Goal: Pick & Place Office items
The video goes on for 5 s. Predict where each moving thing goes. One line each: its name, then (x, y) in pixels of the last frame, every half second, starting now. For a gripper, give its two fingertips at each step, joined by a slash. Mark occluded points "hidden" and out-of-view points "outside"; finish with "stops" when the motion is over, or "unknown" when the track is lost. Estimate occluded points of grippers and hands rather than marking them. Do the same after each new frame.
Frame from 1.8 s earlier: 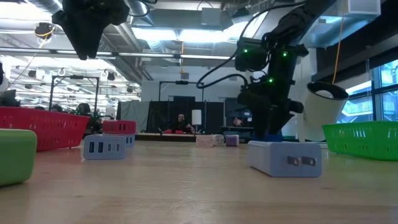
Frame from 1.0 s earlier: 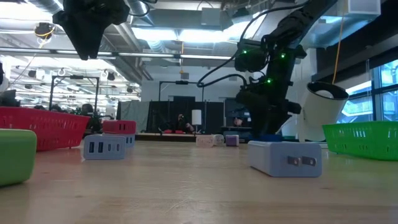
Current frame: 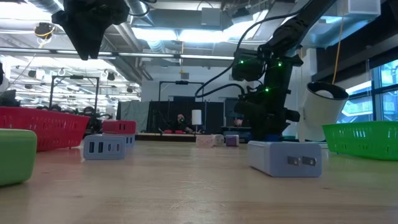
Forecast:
flat blue power bank: (268, 139) (268, 139) (265, 127) (262, 115) (257, 93) (242, 32) (236, 22) (237, 48) (236, 64) stops
robot's left gripper: (85, 60)/(93, 59) (85, 60)/(94, 59) (86, 60)/(95, 59) (86, 60)/(95, 59) (98, 61)/(108, 59) (154, 43)/(164, 39) (196, 15)/(206, 2) (213, 48)/(227, 29) (227, 67)/(239, 49) (226, 67)/(232, 59) (228, 64)/(232, 59)
robot's right gripper: (256, 147)/(267, 146) (256, 147)/(268, 146) (255, 140)/(265, 141) (256, 139)/(264, 140) (238, 83)/(245, 88) outside (229, 23)/(232, 28) (235, 52)/(239, 57) (232, 68)/(235, 72) stops

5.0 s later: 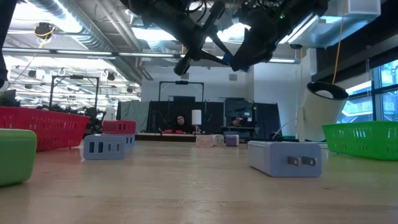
flat blue power bank: (235, 63) (230, 63) (150, 42) (74, 44) (49, 66) hidden hidden hidden hidden hidden hidden
robot's left gripper: (228, 64)/(232, 59) (223, 65)/(226, 60) (155, 46)/(159, 42) (41, 31)/(46, 30) (60, 56)/(64, 57) (53, 96)/(57, 96) (58, 108)/(65, 108) (83, 74)/(93, 67) (104, 56)/(114, 47) (105, 55)/(115, 47) (110, 58)/(121, 51)
robot's right gripper: (231, 66)/(233, 70) (266, 67)/(265, 73) (272, 67)/(271, 71) (248, 55)/(251, 60) (244, 52)/(248, 59) (244, 52)/(248, 59) (243, 54)/(249, 61) (249, 98)/(259, 100) (253, 138)/(264, 134) (248, 148)/(259, 147) (251, 148)/(256, 147)

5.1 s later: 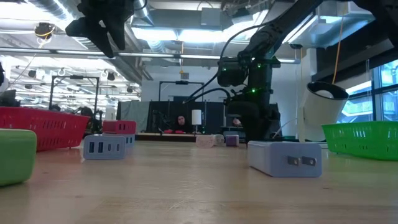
flat red power bank: hidden (243, 83) (227, 23) hidden hidden hidden hidden hidden hidden hidden (203, 1)
robot's left gripper: (111, 58)/(122, 52) (125, 56)/(136, 50) (160, 32)/(169, 24) outside outside outside outside outside outside outside outside
robot's right gripper: (250, 147)/(256, 146) (225, 80)/(231, 85) outside outside outside outside outside outside outside outside (262, 50)/(271, 63)

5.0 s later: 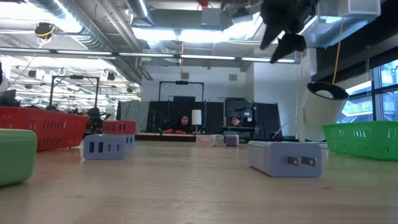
flat red power bank: (203, 1) (104, 37) hidden hidden hidden hidden hidden hidden hidden hidden hidden
small purple charger: (232, 141) (232, 141) (232, 141) (232, 141) (232, 141) (232, 141) (232, 141) (232, 136) (229, 57) (236, 10) (275, 34)
robot's left gripper: outside (116, 34)/(118, 29) (20, 75)/(22, 73) (17, 82)/(22, 78) (80, 60)/(85, 55) (97, 49)/(103, 43) (102, 48)/(108, 42) (107, 47)/(114, 43) (113, 43)/(120, 41) (122, 32)/(130, 29) (125, 27)/(133, 25)
robot's right gripper: (262, 50)/(271, 63) (260, 73)/(270, 83) (254, 99)/(264, 103) (242, 96)/(257, 103) (233, 100)/(240, 100) (231, 133)/(234, 128) (231, 146)/(233, 141) (230, 139)/(233, 138) (191, 43)/(196, 49) outside (240, 28)/(245, 38)

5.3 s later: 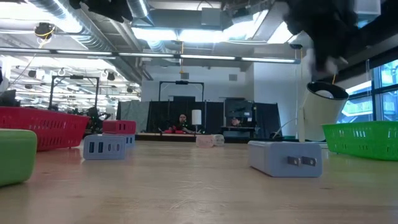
lavender multi-port charger: (284, 159) (284, 159) (284, 159) (284, 159) (284, 159) (284, 159) (284, 159) (284, 159) (277, 149) (276, 145) (258, 61)
robot's left gripper: (125, 22)/(133, 21) (127, 32)/(135, 30) (130, 43)/(136, 41) (130, 49)/(137, 45) (129, 49)/(138, 45) (128, 47)/(137, 38) (125, 41)/(135, 27) (122, 34)/(130, 18) (123, 34)/(132, 19) (123, 35)/(132, 20) (125, 35)/(135, 21)
robot's right gripper: (322, 73)/(328, 76) (373, 139)/(382, 136) (372, 145)/(390, 140) (343, 102)/(361, 98) (273, 83)/(295, 94) (263, 88)/(273, 110) (288, 84)/(270, 102) (288, 136)/(261, 141) (285, 161)/(259, 159) (280, 163)/(265, 162) (229, 61)/(234, 77)

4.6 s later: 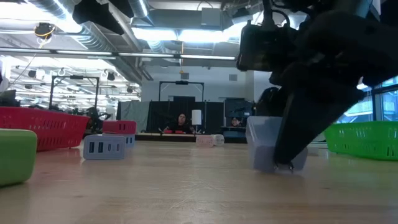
lavender multi-port charger: (276, 144) (255, 48) (253, 15) (283, 43) (343, 87) hidden hidden hidden hidden hidden hidden
lavender multi-port charger: (104, 147) (104, 147) (104, 147) (104, 147) (104, 147) (104, 147) (104, 147) (104, 147) (104, 147) (104, 147) (117, 139)
robot's left gripper: (123, 35)/(132, 20) (125, 34)/(136, 22) (128, 27)/(140, 21) (129, 25)/(139, 21) (129, 24)/(139, 21) (129, 19)/(141, 16) (136, 22)/(148, 12) (118, 49)/(129, 30) (117, 92)/(87, 89) (122, 128)/(81, 131) (121, 150)/(88, 152)
robot's right gripper: (278, 159)/(265, 160) (223, 42)/(230, 60) outside (277, 65)/(293, 73) (349, 114)/(370, 112) (360, 130)/(381, 126) (357, 133)/(376, 128) (353, 123)/(368, 120) (303, 95)/(309, 92) (295, 93)/(308, 95) (291, 92)/(307, 95)

